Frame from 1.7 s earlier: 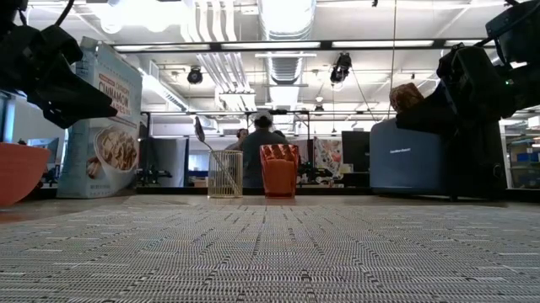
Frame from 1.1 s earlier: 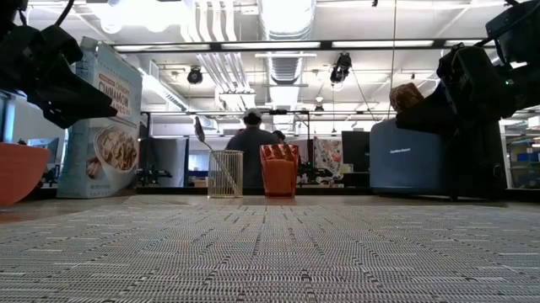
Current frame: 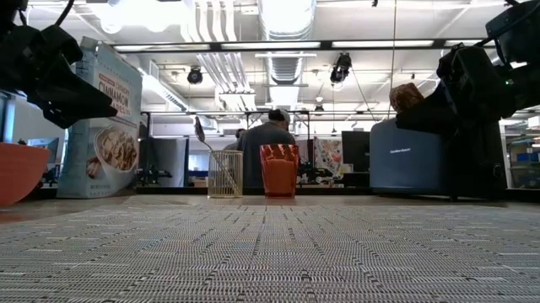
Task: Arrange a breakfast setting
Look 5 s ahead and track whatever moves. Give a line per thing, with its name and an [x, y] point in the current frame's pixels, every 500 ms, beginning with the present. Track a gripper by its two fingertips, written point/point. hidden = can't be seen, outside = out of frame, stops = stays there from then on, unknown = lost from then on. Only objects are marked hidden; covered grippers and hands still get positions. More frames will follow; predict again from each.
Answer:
robot's left gripper: [116, 114]/[111, 105] [119, 91]/[112, 77] [136, 68]/[129, 54] [155, 69]/[153, 56] [139, 90]/[138, 79] [116, 111]/[111, 92] [100, 130]/[86, 103] [63, 119]/[25, 94] outside outside outside

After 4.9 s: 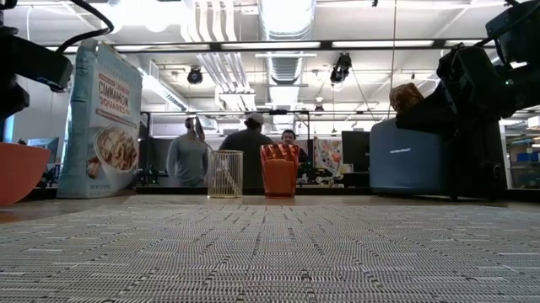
red bowl: [17, 173] [17, 173] [23, 169] [30, 166] [69, 145] [155, 133] [229, 126] [277, 131] [313, 125] [341, 112] [354, 132]
robot's left gripper: outside outside outside outside [21, 125]/[21, 125] [160, 119]/[160, 119] [219, 110]/[219, 110] [249, 118]/[249, 118] [282, 105]/[282, 105] [300, 98]/[300, 98] [311, 141]/[311, 141]

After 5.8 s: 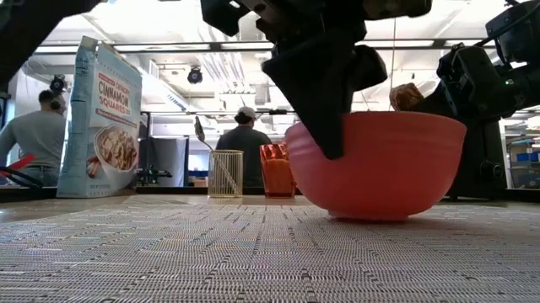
red bowl: [375, 163] [369, 166] [364, 168] [364, 168] [364, 168] [364, 168] [364, 168] [371, 168] [361, 171] [346, 173] [321, 175]
gray woven placemat: [270, 251] [270, 251] [270, 251] [270, 251] [270, 251] [270, 251] [270, 251] [273, 251] [276, 249] [277, 235] [269, 222]
robot's left gripper: [335, 154]/[334, 154] [331, 139]/[320, 135] [293, 69]/[281, 62] [186, 55]/[182, 53] [121, 126]/[118, 125] [204, 167]/[202, 167] [252, 201]/[252, 201] [261, 222]/[261, 222] [256, 230]/[256, 230] [252, 231]/[252, 232] [238, 227]/[238, 227]

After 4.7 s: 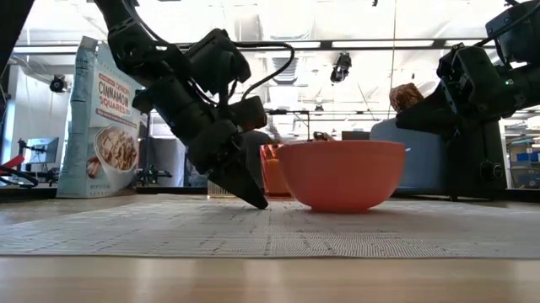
red bowl: [340, 174] [301, 176] [282, 177] [264, 176] [261, 176] [261, 176] [269, 176] [292, 176] stops
gray woven placemat: [278, 228] [256, 218] [248, 216] [238, 217] [235, 218] [235, 218] [244, 216] [262, 214] stops
robot's left gripper: [251, 230]/[251, 231] [221, 224]/[220, 224] [204, 222]/[204, 222] [194, 206]/[193, 206] [151, 195]/[150, 195] [93, 197]/[93, 197] [102, 212]/[101, 212] [142, 206]/[142, 206] [151, 197]/[151, 197] [158, 189]/[156, 189] [176, 181]/[172, 179]

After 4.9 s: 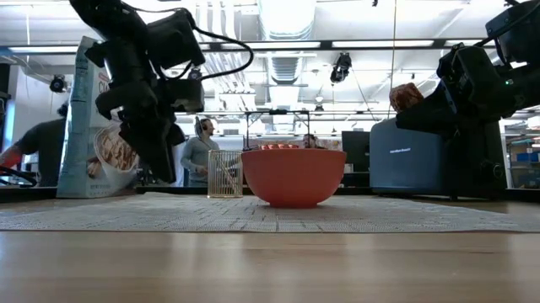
red bowl: [294, 177] [294, 177] [294, 177] [294, 177] [290, 176] [282, 175] [290, 173] [307, 171] [325, 169] [321, 172] [315, 177]
robot's left gripper: [172, 183]/[168, 181] [202, 149]/[199, 147] [244, 131]/[240, 129] [268, 150]/[261, 148] [274, 161]/[267, 160] [271, 172]/[268, 173] [272, 171]/[272, 171] [298, 142]/[298, 142] [324, 164]/[324, 164] [316, 167]/[316, 167] [305, 172]/[305, 172]

